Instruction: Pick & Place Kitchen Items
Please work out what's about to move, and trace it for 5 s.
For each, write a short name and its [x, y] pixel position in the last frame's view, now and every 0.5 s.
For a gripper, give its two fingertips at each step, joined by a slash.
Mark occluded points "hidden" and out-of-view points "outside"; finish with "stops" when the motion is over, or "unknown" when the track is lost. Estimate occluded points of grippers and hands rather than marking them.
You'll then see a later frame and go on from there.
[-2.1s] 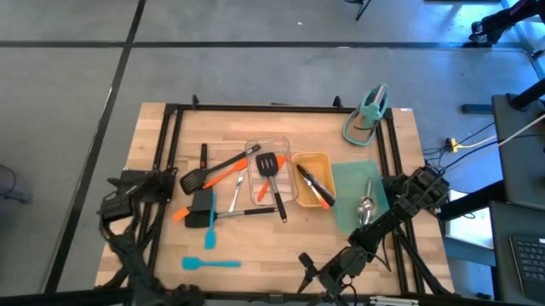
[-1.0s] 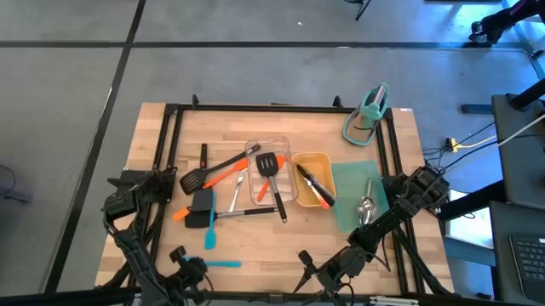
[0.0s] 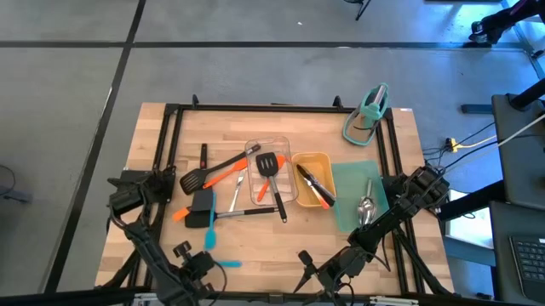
blue silicone spatula: [210, 263] [210, 263] [210, 263] [210, 263] [211, 263] [212, 263] [213, 263] [214, 263] [216, 261] [225, 258] [235, 255]
robot's left gripper: [208, 259]/[208, 259] [229, 248]/[229, 248] [226, 259]/[226, 260] [236, 258]/[239, 271] [228, 253]/[230, 263] [230, 256]/[231, 267] [232, 256]/[233, 264] [234, 254]/[235, 258] [238, 255]/[239, 259] [246, 251]/[247, 254] [257, 252]/[257, 253]
robot's right gripper: [302, 304]/[294, 293] [301, 304]/[293, 292] [301, 304]/[293, 292] [297, 297]/[290, 285] [287, 284]/[282, 271] [284, 280]/[280, 267] [282, 275]/[277, 262] [281, 273]/[277, 261] [281, 275]/[278, 262] [282, 273]/[279, 260] [283, 268]/[281, 256]

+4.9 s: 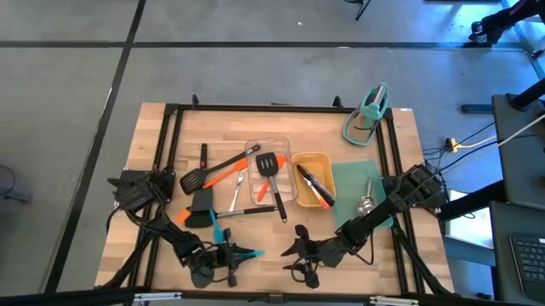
blue silicone spatula: [234, 256] [238, 252] [238, 252] [238, 252] [237, 252] [237, 252] [237, 251] [238, 249] [244, 250] [244, 253] [243, 257]
robot's left gripper: [255, 251]/[256, 254] [261, 254]/[261, 254] [252, 263]/[252, 265] [240, 266]/[241, 269] [237, 268]/[237, 271] [237, 267]/[237, 269] [237, 266]/[237, 268] [235, 269]/[236, 271] [239, 263]/[240, 267] [248, 255]/[248, 265] [250, 252]/[250, 263]
robot's right gripper: [283, 268]/[281, 256] [280, 268]/[279, 257] [273, 263]/[273, 251] [254, 260]/[255, 248] [250, 258]/[251, 247] [250, 259]/[251, 248] [250, 258]/[251, 249] [253, 258]/[253, 255] [258, 259]/[258, 255] [261, 263]/[261, 260] [259, 266]/[259, 262]

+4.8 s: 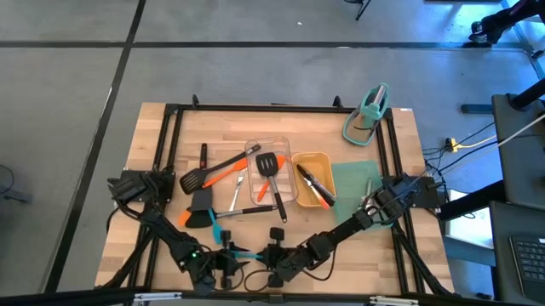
blue silicone spatula: [244, 255] [242, 261] [242, 261] [239, 262] [229, 265] [217, 272] [215, 278] [228, 271] [231, 267] [241, 261] [246, 237]
robot's left gripper: [250, 251]/[250, 261] [250, 255]/[249, 265] [250, 261]/[250, 262] [247, 264]/[247, 264] [238, 262]/[238, 262] [229, 274]/[229, 275] [232, 281]/[231, 282] [244, 275]/[244, 276] [244, 272]/[244, 273] [244, 262]/[243, 265] [226, 242]/[229, 253]
robot's right gripper: [260, 265]/[260, 261] [255, 265]/[255, 261] [254, 263]/[254, 259] [255, 271]/[257, 257] [264, 285]/[268, 269] outside/[256, 290] outside/[242, 292] [237, 294]/[236, 272] [231, 278]/[231, 265] [233, 262]/[233, 260] [246, 226]/[247, 224]

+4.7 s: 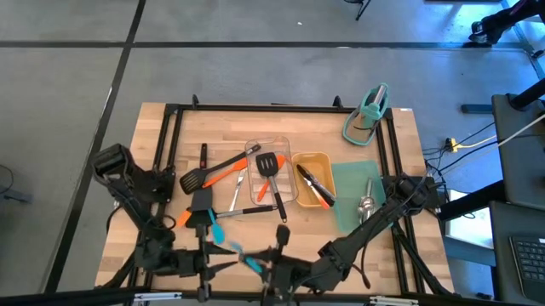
blue silicone spatula: [246, 258] [246, 224] [245, 190] [247, 166] [252, 159] [257, 163] [258, 159] [256, 161] [257, 164] [258, 168] [257, 172]
robot's left gripper: [237, 256]/[237, 263] [226, 243]/[228, 253] [218, 244]/[221, 254] [213, 247]/[216, 256] [215, 247]/[218, 255] [235, 224]/[238, 232] [245, 214]/[248, 221] stops
robot's right gripper: [238, 254]/[238, 252] [242, 208]/[243, 206] [220, 182]/[220, 180] [243, 164]/[243, 163] [244, 153]/[244, 152] [251, 160]/[251, 159] [253, 153]/[253, 151] [252, 157]/[251, 156] [253, 161]/[253, 157] [256, 168]/[255, 161] [258, 169]/[258, 158]

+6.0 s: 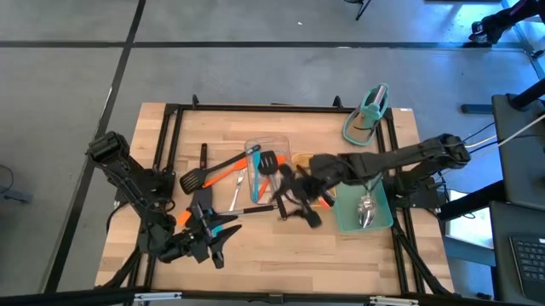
black turner with steel shaft: [227, 214] [227, 214] [227, 214] [227, 214] [227, 214] [227, 214] [227, 214] [227, 214] [228, 216] [230, 224] [227, 232]
robot's left gripper: [239, 217]/[242, 225] [239, 216]/[242, 224] [229, 239]/[231, 247] [228, 258]/[227, 266] [221, 244]/[222, 252] [228, 224]/[229, 230] [236, 214]/[237, 224] [239, 206]/[241, 219] [240, 208]/[242, 215] [242, 219]/[242, 222] [250, 226]/[251, 229]
robot's right gripper: [276, 221]/[268, 204] [306, 276]/[290, 262] [277, 262]/[269, 244] [265, 268]/[259, 251] [270, 278]/[262, 260] stops

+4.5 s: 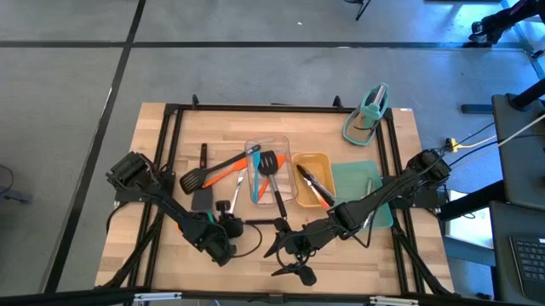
blue silicone spoon: [215, 231] hidden hidden [202, 248] stops
black turner with steel shaft: [230, 224] [227, 232] [219, 229] [214, 230] [224, 239] [236, 241] [240, 236] [241, 232] [241, 236] [243, 230] [246, 212]
small orange silicone utensil: [185, 224] hidden hidden hidden hidden hidden hidden [199, 235] [199, 235] hidden [199, 235]
robot's left gripper: [242, 219]/[242, 222] [250, 226]/[251, 229] [237, 212]/[239, 214] [238, 217]/[239, 220] [240, 254]/[239, 258] [251, 241]/[250, 244] [253, 238]/[252, 241] [256, 233]/[255, 237] [254, 236]/[253, 239] [254, 235]/[249, 253] [221, 244]/[219, 263]
robot's right gripper: [271, 276]/[264, 258] [271, 276]/[264, 258] [272, 276]/[264, 258] [267, 268]/[261, 250] [276, 255]/[275, 239] [271, 245]/[271, 232] [271, 249]/[272, 237] [273, 252]/[274, 243] [276, 247]/[277, 244] [274, 257]/[275, 253] [300, 208]/[303, 204]

